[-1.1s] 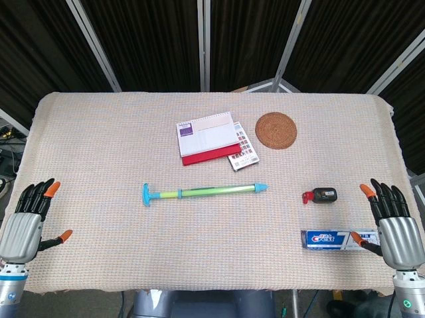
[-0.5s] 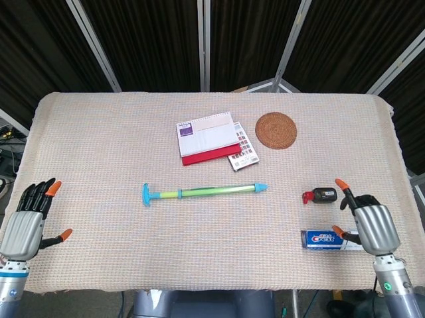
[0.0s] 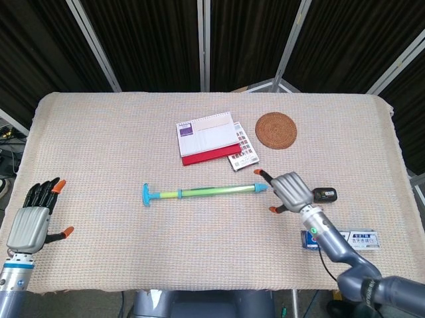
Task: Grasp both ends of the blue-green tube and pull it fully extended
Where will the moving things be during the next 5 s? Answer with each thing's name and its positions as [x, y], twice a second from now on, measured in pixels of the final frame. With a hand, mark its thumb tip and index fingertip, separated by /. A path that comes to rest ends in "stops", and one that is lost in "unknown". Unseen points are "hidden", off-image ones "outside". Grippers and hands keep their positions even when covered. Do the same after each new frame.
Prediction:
blue-green telescoping water squirter tube: [205, 192] [205, 192] [205, 192] [206, 194] [212, 199] [216, 201] [215, 202] [213, 202] [213, 202] [214, 199] [214, 194]
left robot hand: [73, 228]/[65, 181] [75, 228]/[67, 181] [74, 227]/[65, 180] [84, 226]/[79, 180] [123, 216]/[128, 183] [155, 207]/[160, 192] [164, 206]/[169, 193] [166, 205]/[171, 195] [165, 206]/[168, 197] [162, 203]/[164, 194] [152, 199]/[153, 191]
right robot hand: [270, 208]/[255, 172] [244, 196]/[236, 177] [241, 196]/[235, 182] [243, 197]/[239, 187] [249, 204]/[246, 194] [253, 208]/[250, 197] [253, 209]/[250, 198] [251, 209]/[248, 198] [252, 208]/[248, 198] [253, 206]/[250, 196] [264, 200]/[262, 189]

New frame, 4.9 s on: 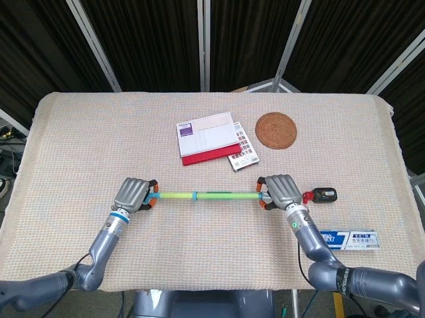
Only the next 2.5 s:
blue-green telescoping water squirter tube: [214, 195] [214, 191] [212, 187] [209, 187] [206, 188] [205, 187]
left robot hand: [155, 199]/[156, 191] [140, 197]/[141, 189] [126, 193]/[126, 185] [120, 195]/[120, 176] [110, 201]/[109, 160] [98, 201]/[91, 156]
right robot hand: [261, 201]/[258, 191] [277, 194]/[275, 184] [292, 189]/[290, 178] [297, 191]/[295, 167] [304, 200]/[302, 154] [314, 203]/[313, 156]

